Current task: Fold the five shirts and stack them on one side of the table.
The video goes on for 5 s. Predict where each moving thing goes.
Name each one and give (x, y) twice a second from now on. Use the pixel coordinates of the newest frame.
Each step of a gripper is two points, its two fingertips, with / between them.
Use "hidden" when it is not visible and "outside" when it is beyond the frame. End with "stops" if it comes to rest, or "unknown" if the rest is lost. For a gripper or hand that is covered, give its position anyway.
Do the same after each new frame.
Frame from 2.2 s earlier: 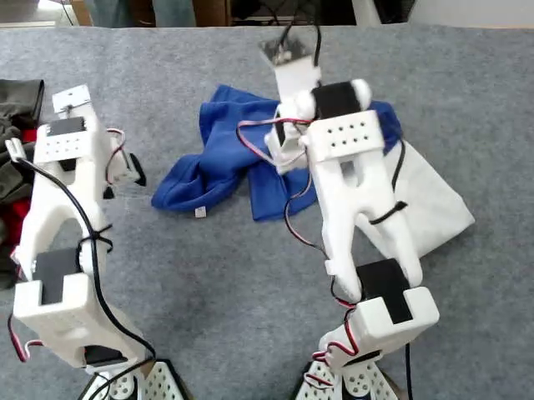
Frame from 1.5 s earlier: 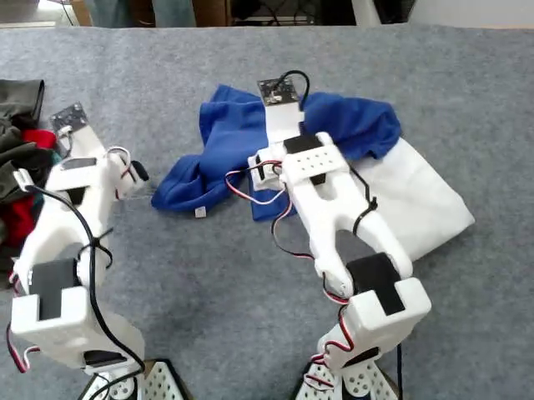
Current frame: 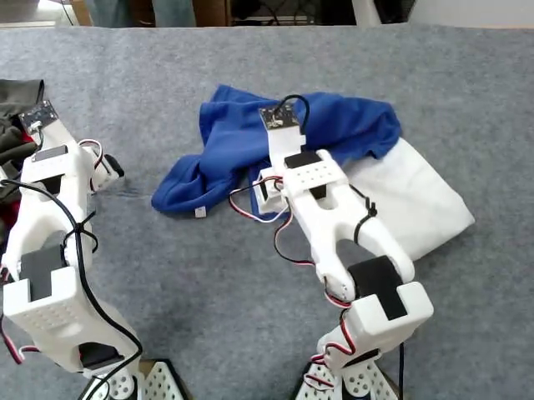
right gripper: (274, 198)/(303, 187) (275, 198)/(303, 187) (281, 195)/(300, 187) (279, 198)/(292, 193) (279, 203)/(292, 198) (277, 204)/(289, 199) (279, 203)/(290, 198) (274, 202)/(285, 198) (264, 206)/(275, 200) (259, 209)/(270, 203) (253, 212)/(264, 206)

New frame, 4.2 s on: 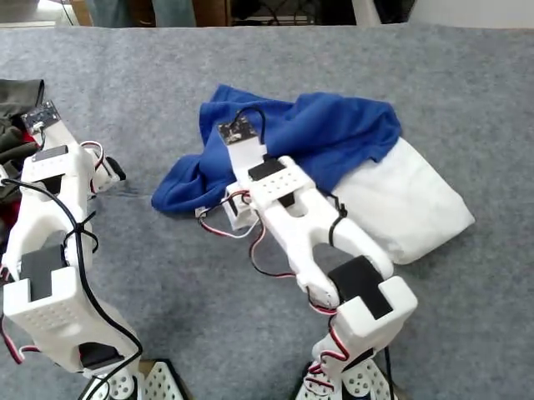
blue printed T-shirt: (273, 155) (273, 155) (272, 157) (271, 158) (273, 156) (275, 157) (276, 167) (274, 193) (272, 198) (272, 198) (273, 192)
left gripper: (125, 179)/(93, 198) (125, 179)/(93, 198) (125, 179)/(93, 198) (125, 179)/(93, 198) (125, 179)/(93, 198) (125, 179)/(93, 198) (125, 179)/(93, 198) (125, 179)/(93, 198) (125, 179)/(93, 198) (83, 177)/(54, 202) (84, 177)/(55, 201)
right gripper: (259, 208)/(270, 202) (259, 209)/(270, 203) (247, 215)/(258, 209) (251, 210)/(261, 204) (286, 190)/(295, 184) (306, 175)/(315, 169) (310, 190)/(319, 185) (272, 266)/(281, 260) (270, 260)/(279, 253) (244, 285)/(268, 263) (272, 244)/(289, 231)

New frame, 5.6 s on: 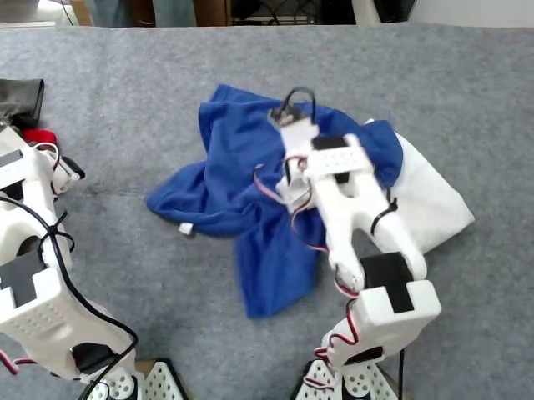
blue printed T-shirt: (275, 185) (284, 173) stops
left gripper: (84, 176)/(56, 200) (84, 176)/(56, 200) (88, 175)/(59, 199) (89, 175)/(60, 198) (90, 175)/(60, 198) (90, 176)/(60, 198) (92, 175)/(63, 198) (97, 175)/(67, 197) stops
right gripper: (305, 196)/(315, 192) (326, 172)/(336, 167) (332, 168)/(352, 157) (287, 226)/(313, 211) (264, 255)/(291, 238) (251, 265)/(277, 246) (249, 269)/(274, 249) (256, 282)/(280, 261) (255, 291)/(279, 269) (256, 287)/(280, 266) (261, 283)/(281, 267)

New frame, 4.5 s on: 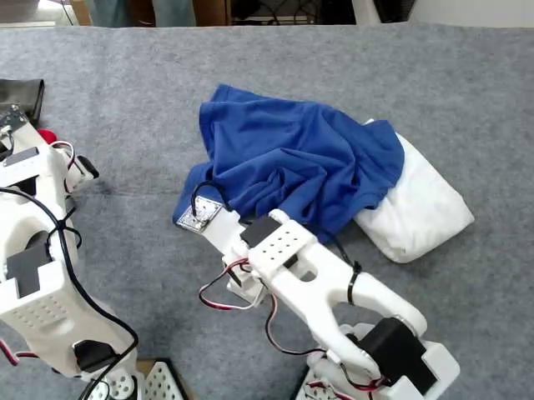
blue printed T-shirt: (287, 171) (287, 171) (287, 171) (286, 172) (287, 170) (288, 166) (287, 165) (284, 164) (245, 173) (152, 196) (114, 210)
left gripper: (98, 176)/(68, 198) (98, 176)/(68, 198) (98, 176)/(68, 198) (98, 176)/(68, 198) (118, 184)/(87, 202) (168, 203)/(132, 214) (182, 213)/(157, 219) (162, 194)/(155, 195) (123, 164)/(116, 167) (48, 143)/(41, 148) (12, 169)/(6, 174)
right gripper: (256, 287)/(280, 266) (261, 283)/(281, 267) (266, 277)/(280, 266) (267, 268)/(276, 261) (288, 247)/(297, 242) (340, 212)/(349, 209) (358, 198)/(374, 196) (356, 193)/(382, 189) (358, 170)/(391, 166) (357, 134)/(392, 129) (269, 164)/(296, 151)

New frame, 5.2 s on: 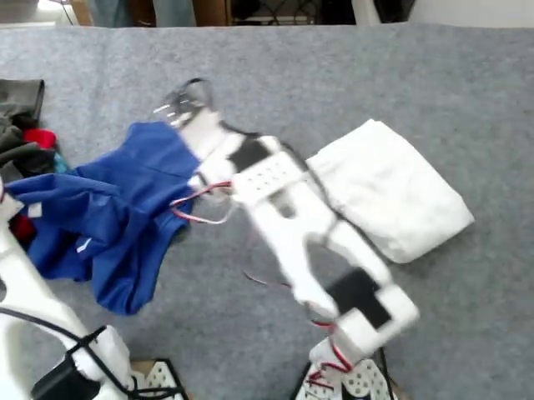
blue printed T-shirt: (113, 213) (111, 214) (164, 201) (216, 188) (224, 186) (219, 188) (218, 188) (218, 188) (218, 188) (218, 187) (223, 166)
left gripper: (8, 191)/(2, 196) (2, 202)/(0, 208) (46, 202)/(42, 206) (90, 201)/(85, 205) (100, 207)/(94, 211) (101, 215)/(96, 219) (102, 218)/(96, 222) (102, 217)/(96, 221) (102, 217)/(96, 221) (102, 217)/(96, 221) (89, 194)/(83, 199)
right gripper: (210, 194)/(232, 175) (171, 207)/(191, 188) (234, 171)/(249, 158) (298, 135)/(307, 129) (295, 137)/(308, 130) (275, 149)/(295, 138) (261, 162)/(284, 148) (254, 172)/(275, 159) (260, 166)/(270, 161) (260, 156)/(270, 151) (286, 109)/(296, 105)

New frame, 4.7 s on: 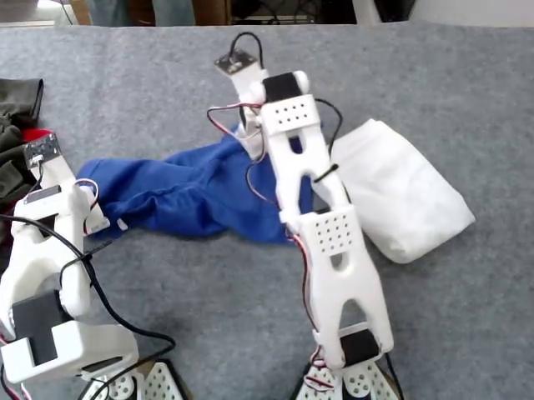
blue printed T-shirt: (218, 187) (227, 152) (243, 138) (227, 211) (215, 188) (214, 208) (213, 208) (212, 207) (208, 204) (205, 201) (205, 200)
left gripper: (102, 217)/(96, 221) (81, 179)/(75, 184) (16, 135)/(8, 140) (10, 142)/(3, 148) (98, 150)/(92, 156) (109, 140)/(99, 145) (90, 124)/(60, 143) (102, 148)/(80, 152) (104, 123)/(95, 128) (106, 108)/(96, 112) (101, 104)/(91, 110)
right gripper: (260, 152)/(270, 148) (303, 80)/(314, 77) (385, 58)/(400, 57) (406, 5)/(421, 6) (289, 64)/(299, 61) (287, 119)/(298, 116) (292, 118)/(304, 115) stops

